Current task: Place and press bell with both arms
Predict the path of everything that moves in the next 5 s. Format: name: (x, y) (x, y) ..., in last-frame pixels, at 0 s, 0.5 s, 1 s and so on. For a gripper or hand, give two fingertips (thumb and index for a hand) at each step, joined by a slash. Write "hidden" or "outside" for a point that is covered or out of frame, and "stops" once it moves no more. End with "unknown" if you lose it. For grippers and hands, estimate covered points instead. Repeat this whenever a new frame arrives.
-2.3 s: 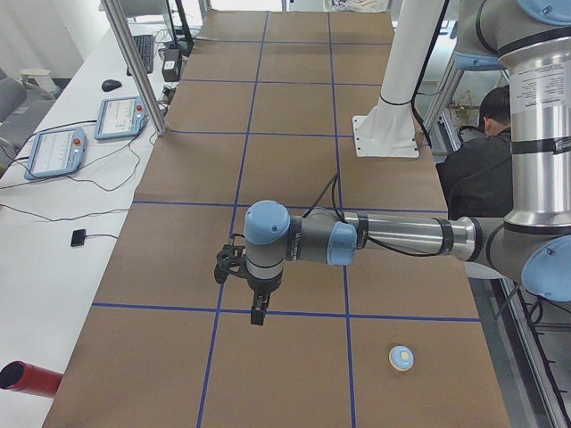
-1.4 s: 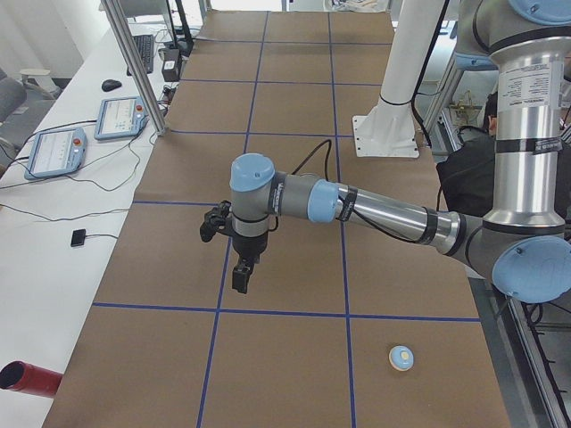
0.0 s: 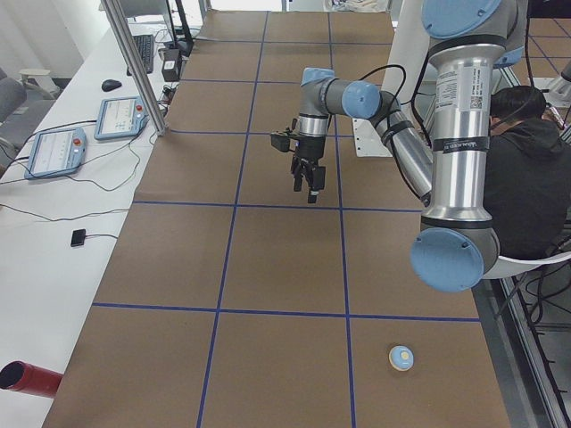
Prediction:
robot's left gripper: (311, 204)/(298, 193) (342, 210)/(319, 206) (374, 225)/(345, 223) (387, 239)/(358, 237) (399, 268)/(370, 266) (408, 300)/(378, 297) (416, 320)/(386, 317) (417, 337)/(386, 333) (416, 349)/(385, 345) (415, 357)/(384, 352) (415, 366)/(384, 361)

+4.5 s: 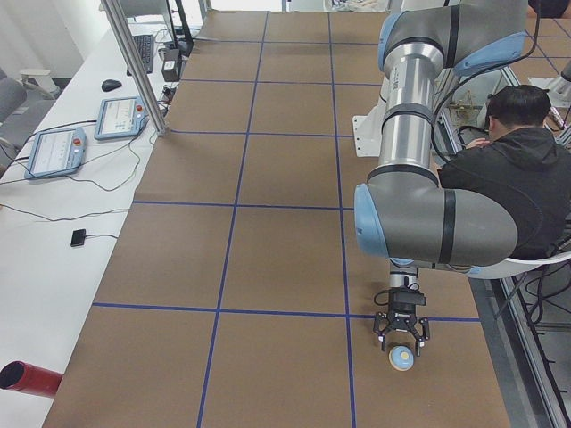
small blue bell: (401, 358) (401, 358) (401, 358) (402, 357) (406, 346) (413, 308) (412, 270) (395, 236) (378, 203) (346, 183) (312, 155)
robot's left gripper: (415, 357)/(384, 352) (415, 366)/(384, 360) (416, 367)/(385, 361) (412, 369)/(391, 365) (417, 358)/(394, 355) (421, 321)/(399, 318) (430, 281)/(408, 280) (422, 249)/(402, 248) (389, 211)/(372, 209) (351, 193)/(337, 188) (306, 162)/(300, 155)

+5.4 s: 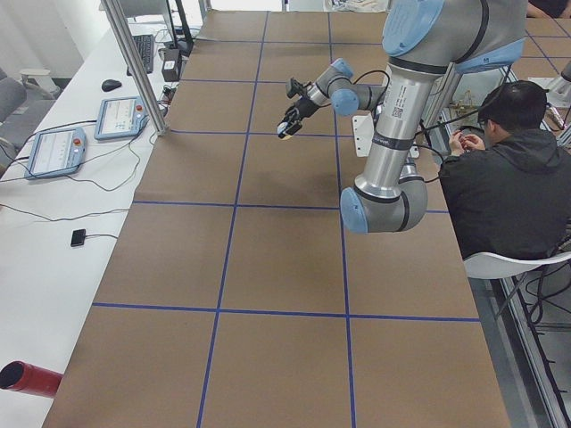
small blue bell: (284, 131) (270, 120) (259, 120) (249, 120) (249, 122) (248, 124) (248, 126) (248, 127) (250, 129) (252, 131) hidden
seated person's hand: (465, 143)/(463, 136) (476, 141)/(473, 133) (479, 140)/(476, 132) stops
robot's left gripper: (279, 138)/(279, 129) (263, 126)/(266, 116) (251, 124)/(255, 114) (243, 125)/(247, 116) (242, 130)/(246, 121) (242, 130)/(246, 121) (242, 131)/(246, 122) (242, 131)/(246, 123) (240, 133)/(247, 120) (229, 129)/(236, 116) (210, 133)/(218, 120)

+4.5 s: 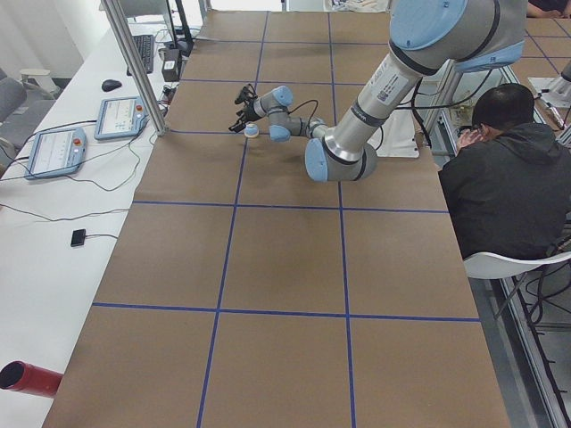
robot's left gripper: (230, 129)/(237, 116) (211, 132)/(219, 119) (197, 157)/(207, 144) (189, 192)/(202, 177) (187, 225)/(202, 208) (195, 244)/(210, 225) (202, 252)/(218, 232) (205, 263)/(221, 241) (210, 272)/(225, 249) stops
robot's right gripper: (283, 6)/(281, 1) (277, 4)/outside (266, 8)/(265, 3) (252, 33)/(252, 26) (253, 61)/(255, 53) (251, 86)/(254, 77) (249, 105)/(251, 99) (251, 115)/(251, 115) (248, 121)/(248, 121) (248, 123)/(248, 123) (250, 126)/(250, 126)

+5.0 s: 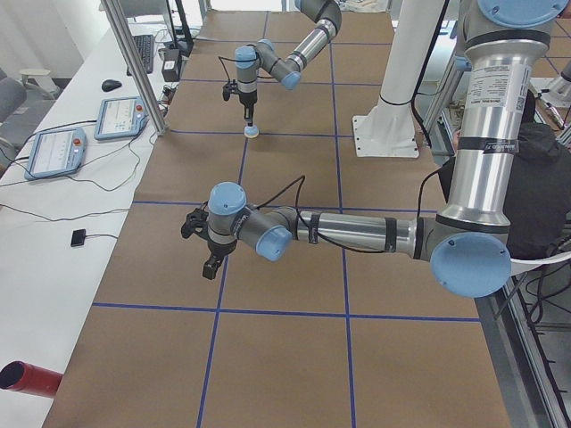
robot's left gripper: (212, 276)/(227, 252) (212, 276)/(227, 253) (214, 279)/(228, 255) (223, 296)/(237, 270) (234, 313)/(249, 284) (250, 308)/(263, 278) (256, 312)/(266, 281) (256, 313)/(265, 281) (257, 314)/(265, 282) (261, 318)/(269, 286) (261, 324)/(269, 291)
robot's right gripper: (250, 126)/(250, 126) (249, 125)/(249, 125) (249, 107)/(250, 103) (258, 76)/(258, 67) (266, 55)/(263, 47) (278, 31)/(275, 24) (292, 21)/(290, 14) (293, 13)/(292, 8) (292, 9)/(292, 4) stops

